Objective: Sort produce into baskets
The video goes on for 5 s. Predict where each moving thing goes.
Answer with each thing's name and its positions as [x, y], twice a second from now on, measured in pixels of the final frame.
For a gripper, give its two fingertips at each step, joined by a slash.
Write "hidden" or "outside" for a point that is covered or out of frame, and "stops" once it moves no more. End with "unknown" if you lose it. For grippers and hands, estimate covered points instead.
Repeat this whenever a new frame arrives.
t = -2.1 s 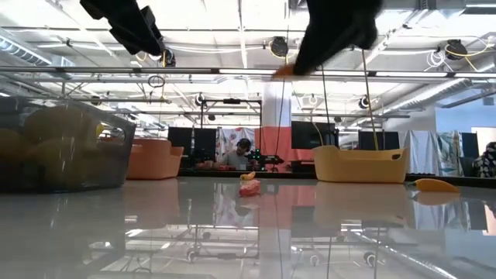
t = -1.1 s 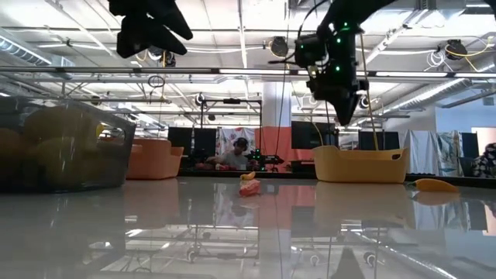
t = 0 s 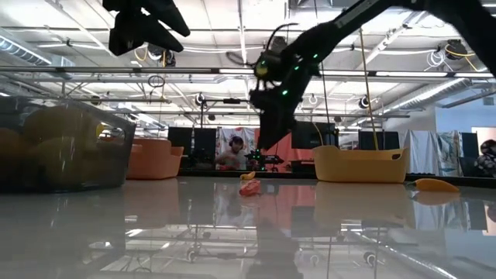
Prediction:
yellow-orange chili pepper: [248, 177] [248, 177] [253, 177] [277, 180] [288, 181] [294, 182] [295, 179] [304, 143] [332, 113] hidden hidden
robot's left gripper: [183, 50]/[189, 35] [181, 49]/[188, 34] [172, 51]/[178, 36] [168, 54]/[174, 40] [165, 53]/[171, 37] [165, 54]/[169, 39] [170, 59]/[175, 45] [169, 59]/[175, 45] [169, 59]/[175, 45] [172, 54]/[177, 39] [171, 54]/[177, 39]
robot's right gripper: [260, 148]/[266, 149] [243, 169]/[253, 171] [249, 177]/[259, 178] [275, 182]/[281, 180] [289, 180]/[292, 178] [306, 176]/[311, 172] [298, 189]/[304, 188] [309, 152]/[310, 152] [342, 110]/[343, 110] [361, 130]/[364, 129] [362, 134]/[368, 131]

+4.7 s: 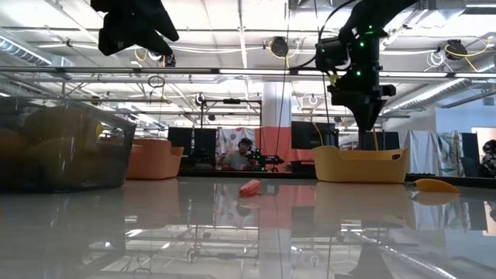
red chili pepper: [250, 188] [250, 188] [250, 188] [250, 188] [250, 188] [322, 191] [322, 191] [322, 191] [322, 185] [323, 159] [323, 133]
robot's left gripper: [172, 54]/[177, 39] [171, 54]/[176, 40] [173, 55]/[175, 43] [179, 60]/[180, 51] [175, 60]/[173, 50] [175, 61]/[174, 51] [176, 61]/[177, 52] [178, 73]/[177, 65] [172, 85]/[166, 76] [167, 85]/[159, 77] [167, 87]/[160, 79]
robot's right gripper: [363, 133]/[369, 131] [356, 134]/[363, 134] [318, 108]/[323, 113] [274, 107]/[259, 106] [241, 173]/[224, 163] [262, 196]/[250, 191] [279, 172]/[281, 175] [315, 173]/[344, 180] [306, 171]/[345, 180] [309, 203]/[335, 208] [315, 174]/[317, 174]

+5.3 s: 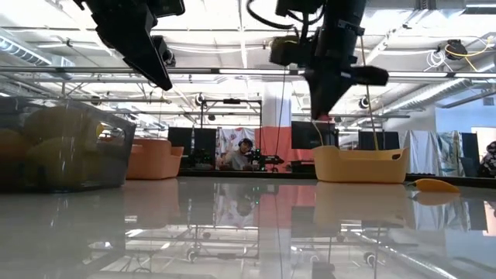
red chili pepper: [324, 117] [350, 107] [361, 123] hidden hidden hidden hidden hidden hidden hidden hidden
plump orange pepper: [436, 186] [436, 186] [436, 186] [436, 186] [436, 186] [436, 186] [436, 186] [424, 178] [369, 135] [345, 120] hidden
robot's left gripper: [170, 89]/[164, 81] [186, 87]/[187, 78] [195, 84]/[200, 74] [202, 77]/[208, 66] [203, 77]/[208, 66] [206, 79]/[211, 68] [211, 73]/[216, 62] [212, 72]/[217, 60] [208, 65]/[211, 51] [162, 34]/[164, 24] [139, 39]/[139, 31]
robot's right gripper: [316, 124]/[318, 124] [346, 107]/[347, 107] [357, 124]/[360, 122] [356, 127]/[363, 124] [403, 134]/[403, 132] [439, 166]/[435, 163] [449, 186]/[434, 182] [434, 191]/[432, 191] [372, 141]/[372, 141] [350, 125]/[350, 125] [347, 131]/[350, 130]

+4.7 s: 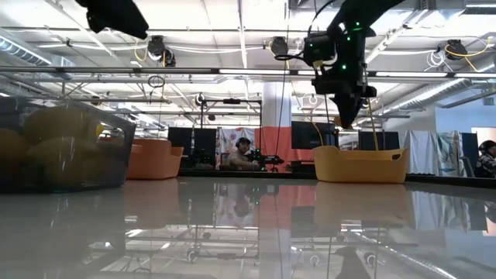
robot's left gripper: [149, 36]/[150, 28] [134, 45]/[134, 35] [133, 35]/[127, 19] [121, 33]/[115, 18] [121, 67]/[116, 53] [120, 89]/[115, 75] [126, 92]/[121, 82] [131, 103]/[126, 98] stops
robot's right gripper: [346, 129]/[347, 129] [349, 132]/[354, 131] [312, 77]/[318, 81] [322, 42]/[324, 52] [352, 75]/[352, 75] [362, 86]/[361, 86] [366, 110]/[366, 110] [364, 123]/[364, 123] stops

